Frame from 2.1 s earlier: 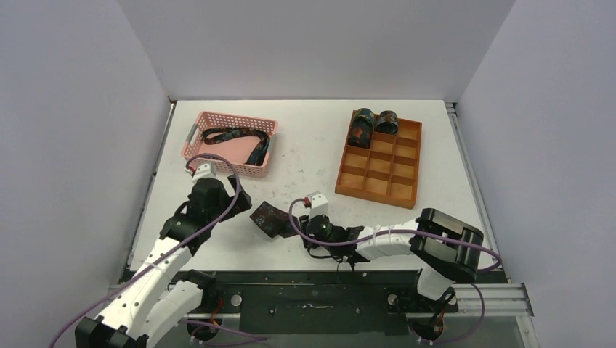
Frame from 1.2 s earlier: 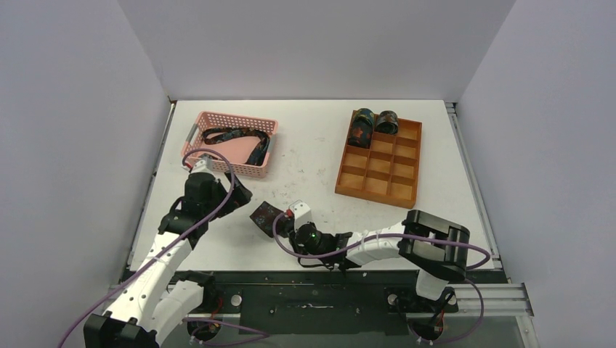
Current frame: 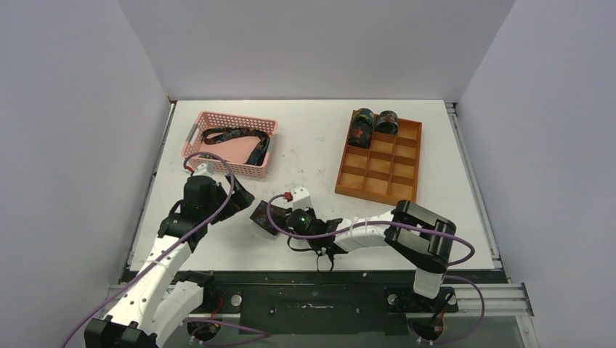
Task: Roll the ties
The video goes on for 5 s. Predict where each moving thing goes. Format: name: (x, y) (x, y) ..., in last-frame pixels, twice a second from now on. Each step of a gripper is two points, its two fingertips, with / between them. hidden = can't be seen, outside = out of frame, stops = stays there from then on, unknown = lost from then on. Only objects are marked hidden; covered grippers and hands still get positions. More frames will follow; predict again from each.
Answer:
dark brown patterned tie: (270, 219) (291, 210) (326, 209) (335, 210) (336, 209) (340, 210) (347, 211) (348, 208) (348, 206) (346, 202) (346, 200)
robot's left gripper: (231, 208)/(253, 196) (240, 206)/(261, 195) (261, 205)/(279, 195) (277, 206)/(294, 197) (288, 213)/(300, 209) (265, 219)/(274, 214) (262, 225)/(271, 220) (265, 227)/(275, 222) stops
robot's right gripper: (295, 222)/(300, 219) (314, 219)/(320, 218) (346, 220)/(352, 220) (351, 211)/(365, 210) (336, 211)/(341, 210) (318, 235)/(321, 234) (324, 223)/(327, 223) (335, 218)/(339, 217) (312, 226)/(317, 225) (326, 212)/(329, 212) (325, 207)/(330, 207)

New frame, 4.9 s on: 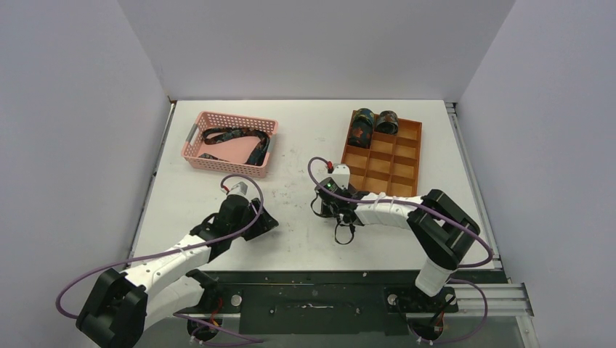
robot's left gripper: (267, 227)/(277, 223) (268, 227)/(278, 222) (268, 227)/(279, 222) (270, 227)/(280, 222) (271, 226)/(281, 221) (270, 227)/(281, 222) (271, 215)/(289, 205) (304, 193)/(316, 181) (310, 190)/(321, 179) (313, 194)/(325, 183) (321, 200)/(335, 191)
robot's right gripper: (326, 206)/(330, 206) (326, 224)/(334, 223) (350, 213)/(354, 213) (348, 217)/(356, 218) (328, 216)/(334, 216) (330, 208)/(338, 208) (337, 194)/(356, 195) (354, 195)/(370, 203) (351, 193)/(367, 202) (353, 197)/(365, 204) (359, 203)/(365, 207)

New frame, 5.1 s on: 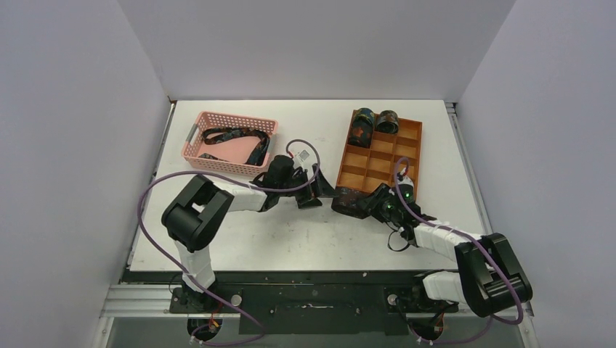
robot's left gripper: (324, 202)/(339, 194) (331, 203)/(347, 195) (338, 206)/(348, 200) (337, 204)/(346, 198) (338, 203)/(342, 200) (339, 203)/(341, 201) (323, 203)/(339, 195) (317, 201)/(334, 193) (305, 197)/(324, 190) (267, 181)/(282, 167) (301, 183)/(320, 178)
robot's right gripper: (359, 204)/(363, 207) (355, 204)/(359, 207) (353, 204)/(357, 206) (352, 203)/(355, 206) (349, 203)/(352, 205) (349, 203)/(353, 206) (346, 202)/(355, 208) (348, 203)/(364, 211) (354, 196)/(373, 203) (360, 192)/(382, 197) (347, 203)/(366, 207)

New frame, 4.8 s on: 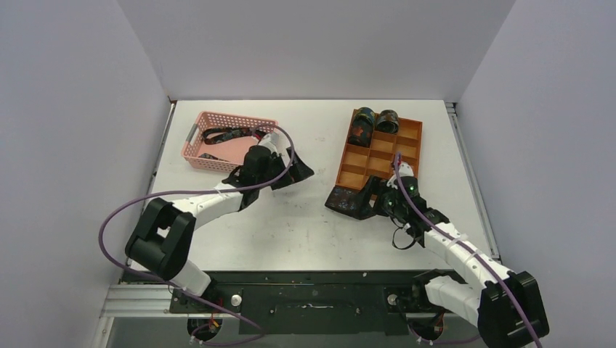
dark brown patterned tie: (348, 203) (347, 203) (350, 202) (350, 202) (350, 203) (350, 203) (350, 203) (349, 205) (347, 208) (327, 201) (307, 194)
robot's left gripper: (294, 178)/(312, 171) (305, 196)/(324, 193) (315, 196)/(332, 194) (326, 199)/(342, 193) (338, 207)/(351, 198) (333, 199)/(347, 190) (343, 201)/(351, 196) (345, 202)/(347, 200) (341, 208)/(343, 207) (326, 195)/(329, 194) (302, 192)/(305, 192)
robot's right gripper: (353, 199)/(373, 203) (350, 201)/(368, 207) (359, 200)/(371, 207) (358, 201)/(367, 206) (358, 201)/(367, 205) (358, 201)/(366, 205) (357, 201)/(366, 205) (356, 201)/(364, 205) (356, 201)/(377, 210) (404, 178)/(426, 195) (401, 190)/(416, 201)

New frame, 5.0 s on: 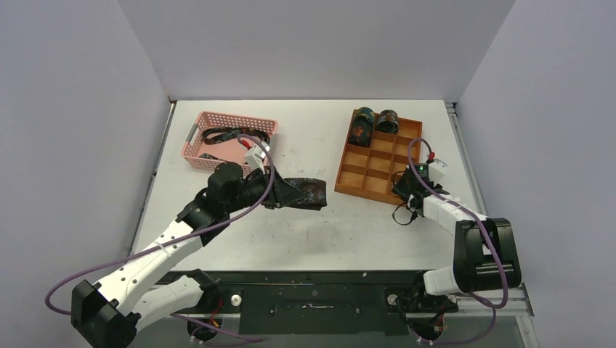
dark brown patterned tie: (305, 193) (305, 189) (306, 185) (306, 181) (289, 178) (280, 180) (282, 182) (287, 182) stops
orange compartment tray: (379, 159) (358, 170) (337, 181) (320, 190) (319, 188) (319, 187) (324, 194) (332, 203) (332, 203) (330, 205) (328, 208)
blue-green rolled tie: (364, 118) (343, 128) (323, 139) (306, 147) (306, 144) (308, 142) (314, 148) (321, 156) (321, 156) (312, 160) (298, 166)
olive patterned rolled tie: (387, 122) (367, 132) (347, 142) (330, 150) (330, 147) (331, 147) (337, 152) (346, 161) (346, 161) (336, 162) (323, 165)
orange-flowered dark rolled tie: (360, 136) hidden hidden hidden (300, 162) (301, 161) (307, 166) (315, 175) (315, 175) (308, 181) (300, 189)
robot's left gripper: (301, 192)/(304, 192) (297, 193)/(300, 193) (296, 188)/(299, 188) (301, 180)/(305, 180) (284, 176)/(288, 176) (270, 180)/(274, 180) (277, 182)/(281, 183) stops
robot's right gripper: (400, 191)/(414, 200) (375, 196)/(382, 199) (347, 223)/(352, 223) (347, 225)/(370, 227) (326, 206)/(344, 206) (322, 199)/(325, 199) (334, 217)/(336, 216) (341, 199)/(359, 200) (338, 204)/(347, 205) (339, 214)/(339, 214) (335, 216)/(335, 216)

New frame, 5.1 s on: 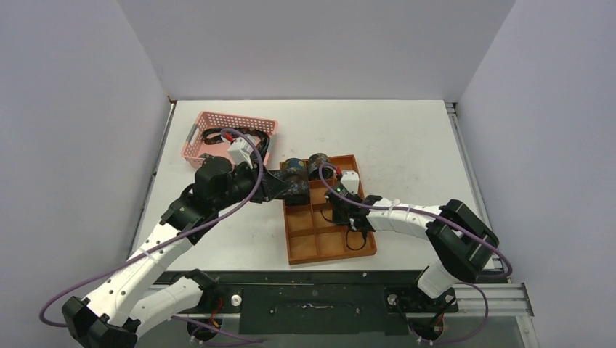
dark brown patterned tie: (289, 184) (302, 181) (318, 171) (330, 171) (329, 181) (326, 188) stops
robot's left gripper: (284, 183)/(287, 183) (298, 181)/(302, 181) (318, 168)/(321, 167) (329, 167)/(332, 165) (326, 182)/(329, 180) (318, 185)/(322, 184) (319, 189)/(324, 189) (321, 190)/(328, 190) (319, 192)/(335, 193) (319, 186)/(337, 187) (315, 181)/(328, 182)
robot's right gripper: (336, 216)/(337, 216) (322, 209)/(348, 212) (363, 190)/(390, 198) (369, 200)/(394, 210) (369, 206)/(394, 216) (367, 209)/(391, 219) stops

